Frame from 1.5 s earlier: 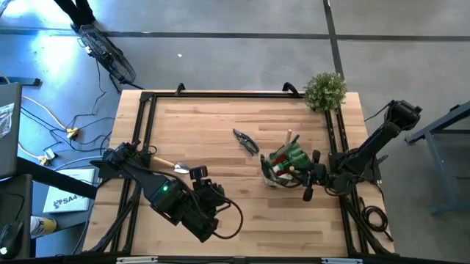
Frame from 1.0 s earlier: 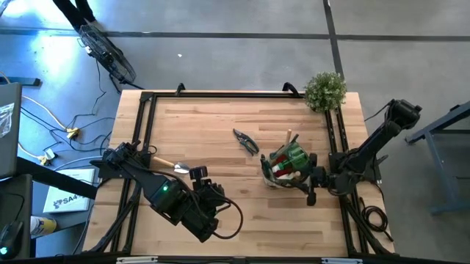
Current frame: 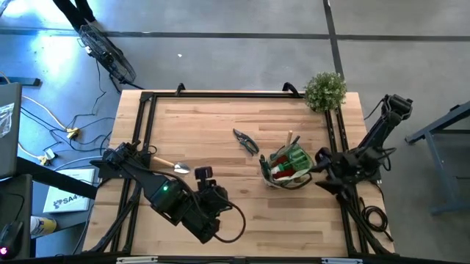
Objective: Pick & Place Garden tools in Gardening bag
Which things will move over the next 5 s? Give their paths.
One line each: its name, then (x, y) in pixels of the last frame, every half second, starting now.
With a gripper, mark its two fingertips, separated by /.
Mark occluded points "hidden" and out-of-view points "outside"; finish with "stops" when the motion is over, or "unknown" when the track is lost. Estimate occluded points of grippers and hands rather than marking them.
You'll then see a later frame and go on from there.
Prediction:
robot's right gripper: (315, 183)/(309, 171) (332, 191)/(325, 178) (343, 201)/(337, 187) (334, 201)/(329, 187) (315, 171)/(313, 157) (317, 171)/(315, 157) (317, 171)/(315, 156) (306, 167)/(304, 153) (294, 157)/(293, 144) (298, 121)/(303, 112) (301, 122)/(305, 116)

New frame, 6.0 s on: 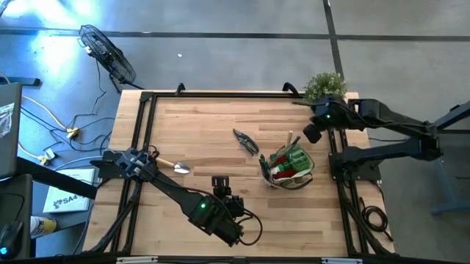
gardening bag with tools: (287, 168) (287, 168) (287, 168) (287, 169) (284, 175) (278, 184) (277, 186) (275, 187) (274, 188) (272, 190) (267, 195)
robot's right gripper: (309, 118)/(309, 118) (309, 125)/(309, 125) (300, 137)/(300, 137) (302, 151)/(302, 151) (302, 164)/(302, 164) (299, 187)/(299, 187) (298, 201)/(298, 201) (313, 190)/(313, 190) (298, 178)/(298, 178) (292, 188)/(292, 188) (287, 209)/(287, 209)

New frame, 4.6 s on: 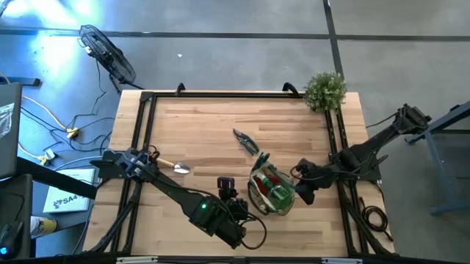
robot's left gripper: (237, 193)/(237, 203) (237, 193)/(237, 203) (237, 193)/(237, 202) (233, 190)/(233, 200) (226, 192)/(228, 201) (223, 197)/(225, 206) (218, 201)/(221, 209) (209, 196)/(214, 204) (207, 197)/(212, 205) (197, 196)/(202, 204) (194, 196)/(199, 204)
robot's right gripper: (291, 191)/(291, 191) (288, 211)/(288, 211) (299, 209)/(299, 209) (296, 179)/(296, 179) (288, 152)/(287, 146) (267, 133)/(268, 123) (248, 122)/(252, 114) (246, 122)/(250, 117) (235, 121)/(240, 115) (247, 125)/(253, 119) (250, 131)/(256, 125)

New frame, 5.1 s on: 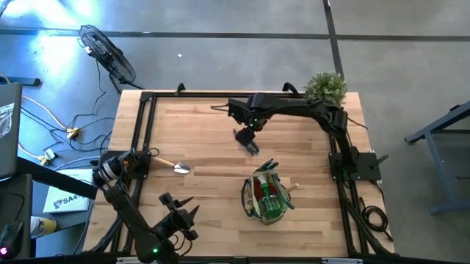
teal pruning shears: (247, 142) (247, 142) (247, 142) (247, 142) (247, 142) (247, 142) (246, 143) (243, 145) (237, 141) (235, 146) (245, 177)
robot's left gripper: (193, 197)/(198, 204) (190, 197)/(196, 205) (190, 198)/(195, 206) (190, 198)/(195, 206) (189, 198)/(195, 205) (189, 198)/(195, 205) (189, 198)/(194, 206) (189, 198)/(195, 206) (190, 198)/(196, 206) (193, 197)/(199, 205) (203, 198)/(208, 207)
robot's right gripper: (250, 135)/(256, 128) (252, 140)/(257, 133) (253, 141)/(257, 134) (254, 144)/(258, 137) (254, 145)/(258, 138) (252, 145)/(257, 138) (253, 149)/(257, 142) (255, 146)/(256, 145) (250, 139)/(251, 138) (242, 137)/(243, 136) (250, 170)/(250, 168)

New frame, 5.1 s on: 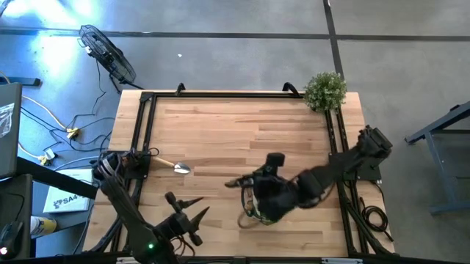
teal pruning shears: (246, 181) (253, 187) (253, 186) (253, 187) (253, 187) (253, 188) (252, 188) (252, 188) (252, 189) (254, 190) (256, 191)
robot's left gripper: (203, 197)/(209, 206) (211, 192)/(216, 202) (213, 185)/(219, 201) (220, 186)/(226, 203) (226, 189)/(232, 206) (234, 198)/(235, 207) (243, 193)/(239, 193) (245, 184)/(241, 185) (246, 186)/(243, 185) stops
robot's right gripper: (252, 173)/(253, 171) (258, 178)/(259, 177) (259, 178)/(260, 177) (259, 180)/(260, 178) (260, 180)/(260, 178) (259, 182)/(260, 180) (259, 182)/(259, 181) (259, 183)/(259, 181) (259, 183)/(259, 182) (259, 185)/(260, 183) (257, 188)/(257, 183)

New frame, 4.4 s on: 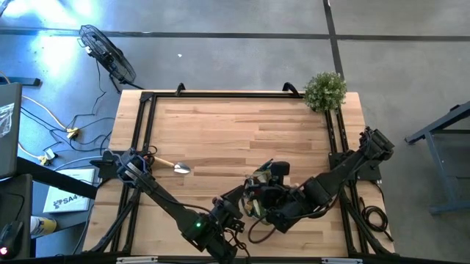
teal pruning shears: (253, 189) (255, 191) (257, 193) (259, 194) (256, 193) (263, 216) hidden hidden hidden (263, 253) (269, 250)
robot's left gripper: (244, 185)/(244, 185) (246, 186)/(246, 186) (246, 186)/(246, 186) (246, 187)/(246, 187) (237, 183)/(237, 183) (248, 205)/(248, 205) (224, 255)/(224, 255) outside (245, 241)/(245, 241) (261, 242)/(261, 242) (266, 238)/(266, 238)
robot's right gripper: (259, 185)/(259, 183) (258, 188)/(259, 183) (258, 190)/(258, 183) (266, 200)/(267, 191) (283, 217)/(286, 210) (285, 214)/(289, 208) (274, 237)/(275, 231) outside/(298, 260) outside/(287, 251) outside/(290, 236) (280, 256)/(279, 227)

